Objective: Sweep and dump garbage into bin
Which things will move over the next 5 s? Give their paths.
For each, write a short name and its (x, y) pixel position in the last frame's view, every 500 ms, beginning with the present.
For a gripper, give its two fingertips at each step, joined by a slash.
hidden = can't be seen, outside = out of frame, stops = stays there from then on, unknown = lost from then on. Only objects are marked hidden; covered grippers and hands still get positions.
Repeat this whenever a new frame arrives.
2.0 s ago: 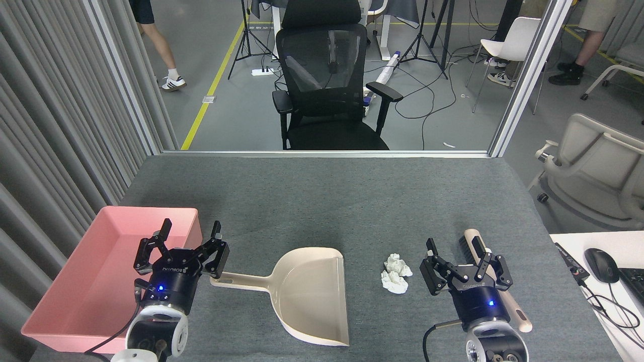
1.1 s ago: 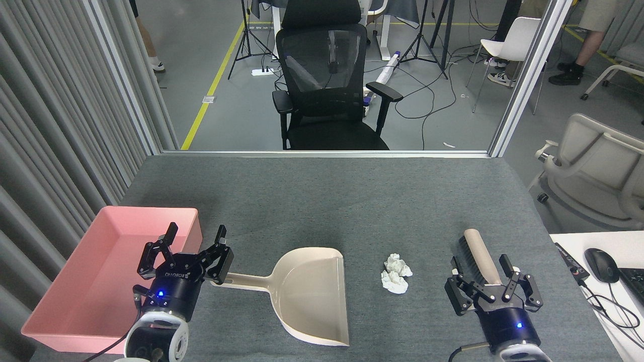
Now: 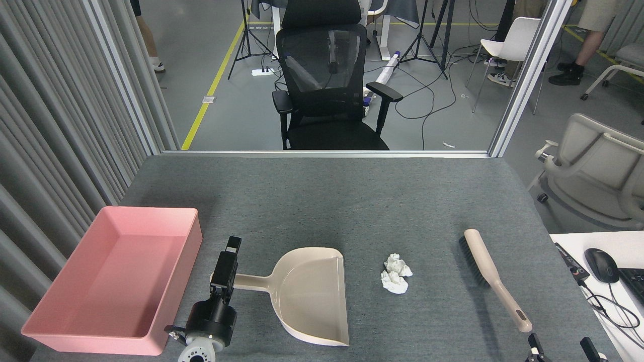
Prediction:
robot's right gripper: (582, 336)/(533, 334) (551, 321)/(506, 320) (537, 319)/(494, 320) (539, 321)/(496, 321) (543, 313)/(500, 313) (539, 306)/(497, 307) (533, 303)/(492, 306) (529, 302)/(493, 305) (522, 300)/(491, 303) (516, 300)/(491, 302) (507, 300)/(494, 301)

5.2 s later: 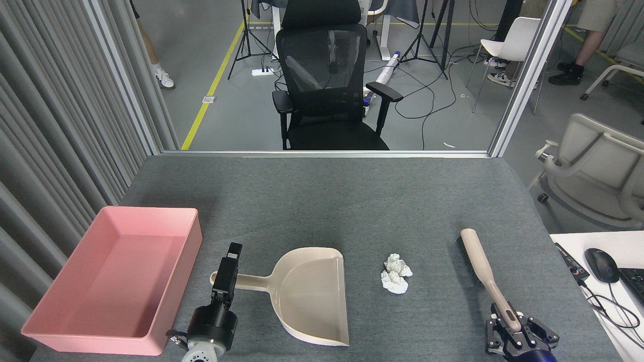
beige hand brush: (485, 274) (485, 270) (486, 267) (490, 266) (492, 266) (493, 265) (494, 264) (494, 263) (494, 263) (489, 269) (474, 285)
robot's left gripper: (240, 271)/(242, 248) (240, 270)/(243, 248) (245, 274)/(247, 255) (239, 304)/(242, 285) (238, 299)/(242, 277) (229, 290)/(234, 266) (243, 284)/(245, 267) (242, 282)/(243, 271) (243, 278)/(243, 270) (245, 276)/(245, 273) (255, 272)/(255, 271)
robot's right gripper: (505, 301)/(494, 303) (507, 300)/(493, 301) (506, 296)/(495, 298) (511, 298)/(499, 299) (513, 297)/(500, 298) (514, 297)/(501, 298) (516, 295)/(502, 297) (517, 294)/(502, 295) (518, 292)/(503, 294) (515, 297)/(500, 298) (499, 318)/(485, 319)

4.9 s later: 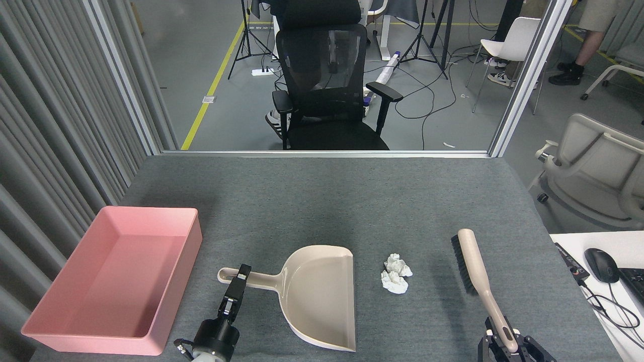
beige dustpan: (310, 294) (313, 296) (315, 295) (315, 294) (314, 295) (314, 295) (314, 295) (312, 294) (307, 291) (306, 281) (302, 260)
beige hand brush: (479, 283) (455, 289) (408, 292) (360, 288) (383, 279) (401, 294) (351, 296) (351, 283) (438, 293) (450, 301) (450, 301)
crumpled white paper ball: (397, 266) (396, 266) (380, 264) (336, 260) (346, 260) (371, 290) (333, 285) (299, 283) (297, 279) (296, 270) (292, 249)
crumpled white paper ball: (394, 283) (394, 282) (378, 283) (326, 288) (319, 294) (317, 294) (313, 296) (299, 302) (294, 299) (294, 290) (290, 270)
robot's left gripper: (251, 272)/(251, 271) (259, 271)/(259, 270) (261, 267)/(262, 266) (261, 265)/(262, 264) (259, 266)/(260, 265) (259, 267)/(260, 265) (259, 268)/(260, 266) (258, 269)/(259, 267) (251, 268)/(252, 266) (248, 262)/(249, 260) (243, 243)/(243, 241)
robot's right gripper: (502, 316)/(487, 316) (476, 321)/(462, 322) (433, 326)/(421, 327) (360, 320)/(347, 324) (412, 316)/(399, 316) (428, 332)/(414, 332) (363, 331)/(349, 333) (361, 308)/(346, 310) (458, 329)/(442, 330) (489, 337)/(445, 337) (493, 326)/(448, 326)

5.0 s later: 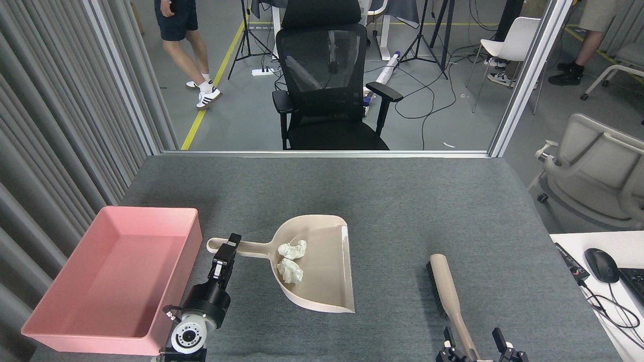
beige dustpan: (302, 260) (289, 246) (212, 233) (131, 238) (80, 241) (52, 240) (57, 234) (80, 224) (207, 210) (278, 251) (295, 271)
crumpled white paper ball: (292, 249) (280, 235) (202, 225) (122, 231) (77, 236) (52, 234) (74, 240) (125, 275) stops
crumpled white paper ball: (290, 270) (276, 257) (199, 247) (118, 253) (68, 259) (45, 261) (81, 268) (140, 291) stops
robot's left gripper: (243, 243)/(244, 241) (228, 230)/(228, 228) (145, 226)/(144, 224) (54, 233)/(54, 231) outside outside outside outside (134, 195)/(133, 193) (213, 236)/(213, 234) (237, 257)/(237, 255)
robot's right gripper: (493, 326)/(448, 326) (499, 317)/(454, 316) (501, 283)/(456, 281) (486, 250)/(443, 249) (464, 239)/(422, 240) (461, 243)/(419, 244) (457, 242)/(415, 242) (457, 242)/(416, 242) (470, 240)/(428, 242) (477, 241)/(434, 243) (475, 242)/(433, 245)

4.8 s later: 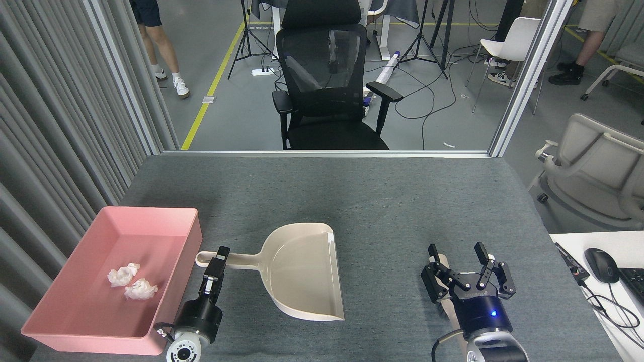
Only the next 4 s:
beige dustpan: (291, 269) (304, 275) stops
robot's left gripper: (232, 255)/(232, 253) (245, 261)/(246, 258) (246, 270)/(249, 247) (232, 281)/(240, 258) (221, 286)/(242, 271) (202, 266)/(237, 265) (138, 246)/(181, 248) (133, 269)/(177, 269) (131, 270)/(175, 269)
robot's right gripper: (476, 242)/(433, 244) (475, 241)/(432, 244) (476, 243)/(433, 246) (476, 242)/(433, 245) (473, 237)/(430, 240) (465, 235)/(422, 238) (442, 237)/(398, 242) (428, 233)/(385, 237) (441, 247)/(398, 253)

